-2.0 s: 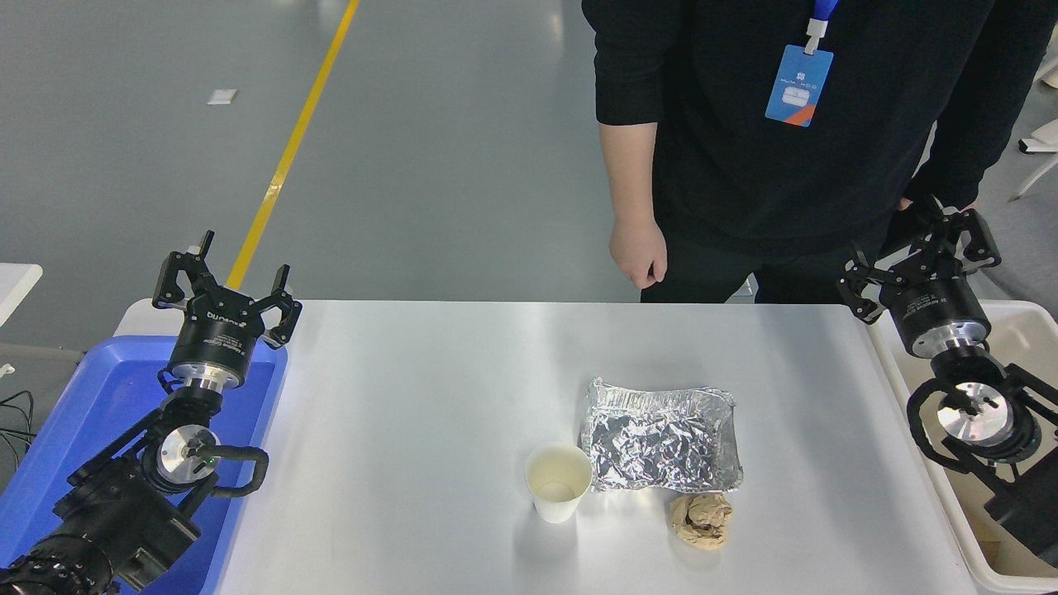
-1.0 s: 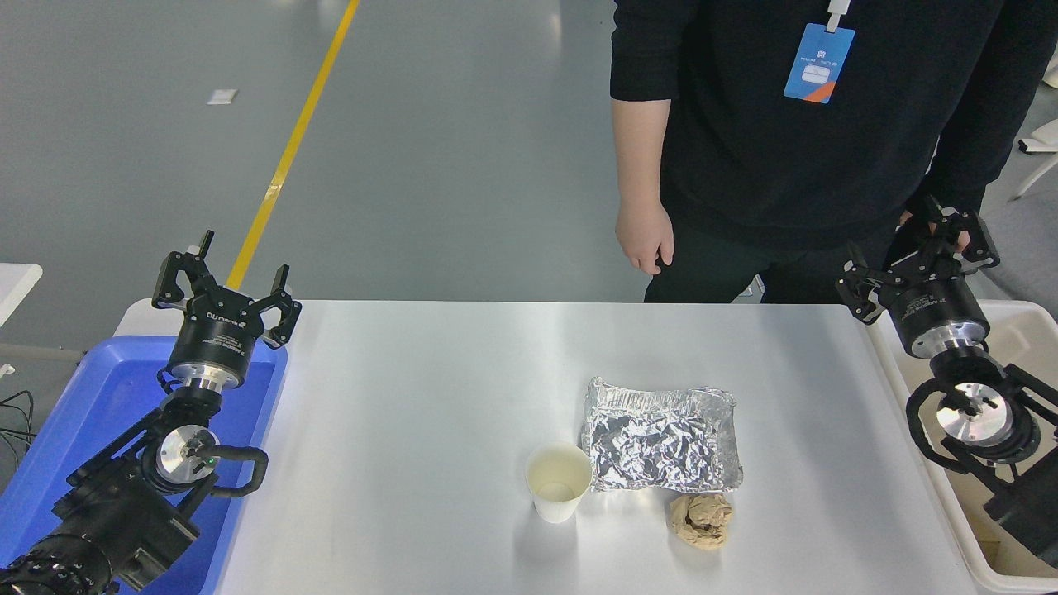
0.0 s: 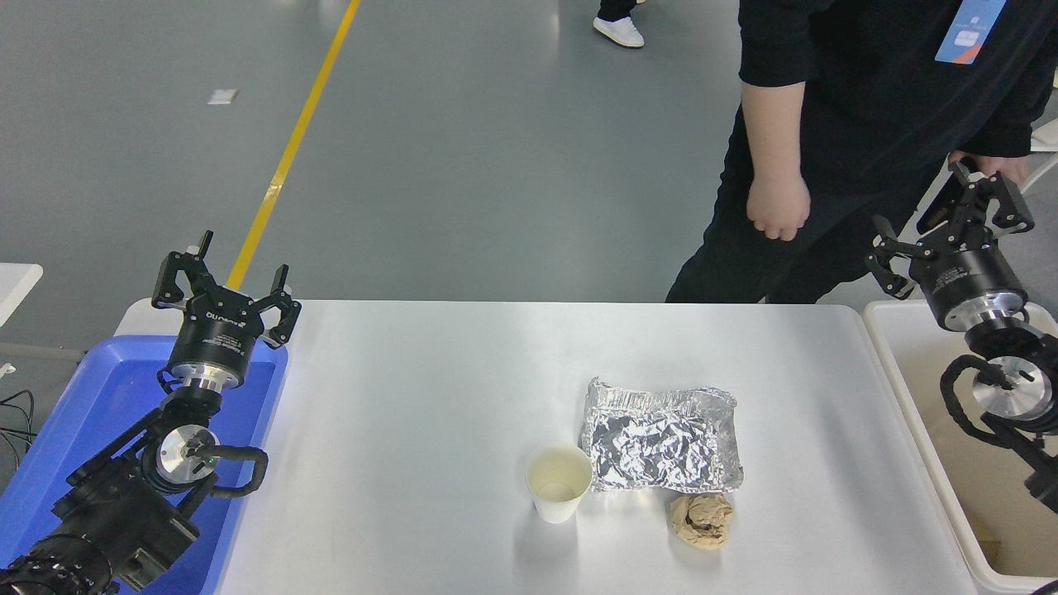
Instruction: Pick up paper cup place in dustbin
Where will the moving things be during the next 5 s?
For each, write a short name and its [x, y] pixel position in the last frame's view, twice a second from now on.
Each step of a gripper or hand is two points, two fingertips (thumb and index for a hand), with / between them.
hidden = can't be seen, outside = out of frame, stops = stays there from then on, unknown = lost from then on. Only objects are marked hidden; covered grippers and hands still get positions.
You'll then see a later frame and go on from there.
left hand: [793, 233]/[779, 235] [975, 159]/[982, 182] [1018, 98]/[1039, 132] [1053, 58]/[1056, 79] outside outside outside [1012, 55]/[1040, 76] outside [1040, 21]/[1020, 31] [917, 100]/[901, 107]
right hand: [954, 162]/[987, 175] outside outside outside outside outside outside outside outside outside [1022, 69]/[1025, 84]
robot's right gripper: [950, 166]/[878, 215] [914, 116]/[875, 184] [833, 156]/[856, 215] [768, 166]/[834, 192] [651, 223]/[729, 233] [550, 300]/[628, 309] [565, 367]/[637, 368] [587, 421]/[655, 419] [581, 455]/[646, 458] [569, 466]/[632, 475] [572, 476]/[623, 484]

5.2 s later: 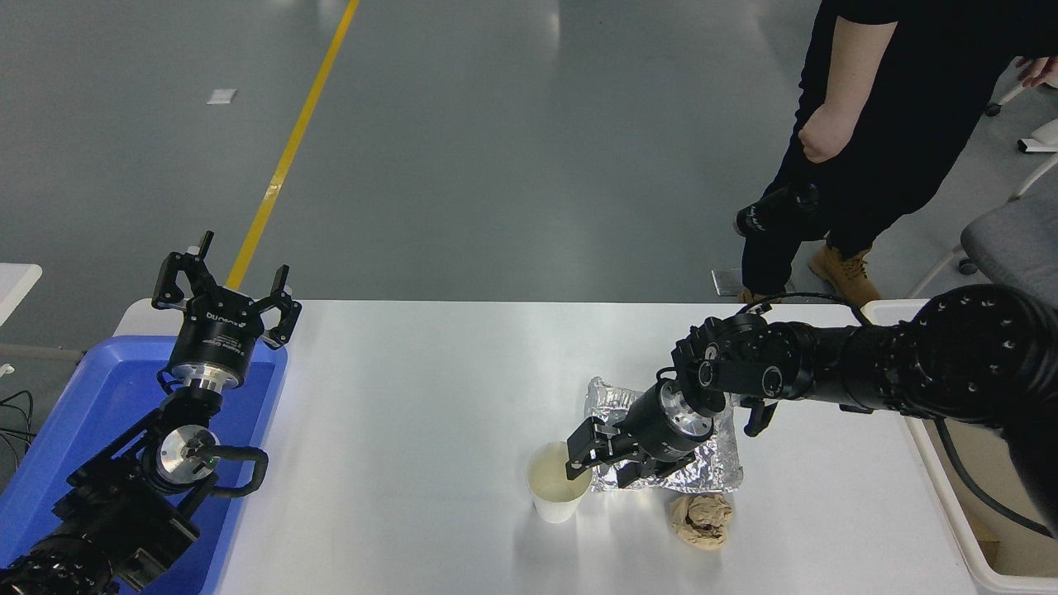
white paper cup: [559, 483] [560, 476] [540, 436] [514, 352] [537, 244] [622, 191] [793, 174] [930, 224] [1002, 302] [1029, 380] [1014, 429]
left hand: [830, 155]/[817, 160] [802, 80]/[790, 87] [832, 43]/[819, 53] [834, 53]/[823, 62] outside [782, 66]/[769, 73] [792, 80]/[776, 85] [816, 72]/[800, 71] [828, 75]/[812, 75] [838, 77]/[820, 80] [852, 52]/[833, 58]
robot's right gripper: [583, 481]/[610, 485] [596, 485]/[596, 485] [575, 445]/[575, 445] [544, 351]/[544, 351] [577, 241]/[577, 241] [650, 197]/[650, 197] [829, 176]/[829, 176] [967, 227]/[967, 227] [1052, 315]/[1052, 315] outside [1039, 450]/[1039, 450]

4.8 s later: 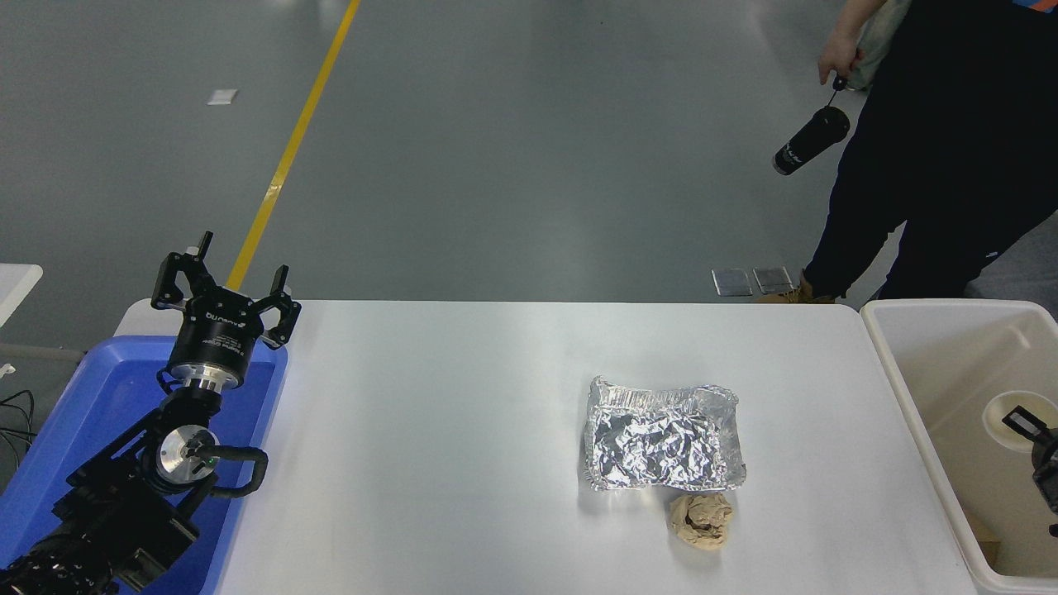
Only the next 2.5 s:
left hand: [845, 74]/[825, 81] [861, 20]/[845, 25] outside outside outside outside
robot's right gripper: [1050, 438]/[1050, 438] [1014, 437]/outside [1005, 398]/outside [907, 260]/[966, 296] [787, 192]/[854, 211] [690, 242]/[767, 244]

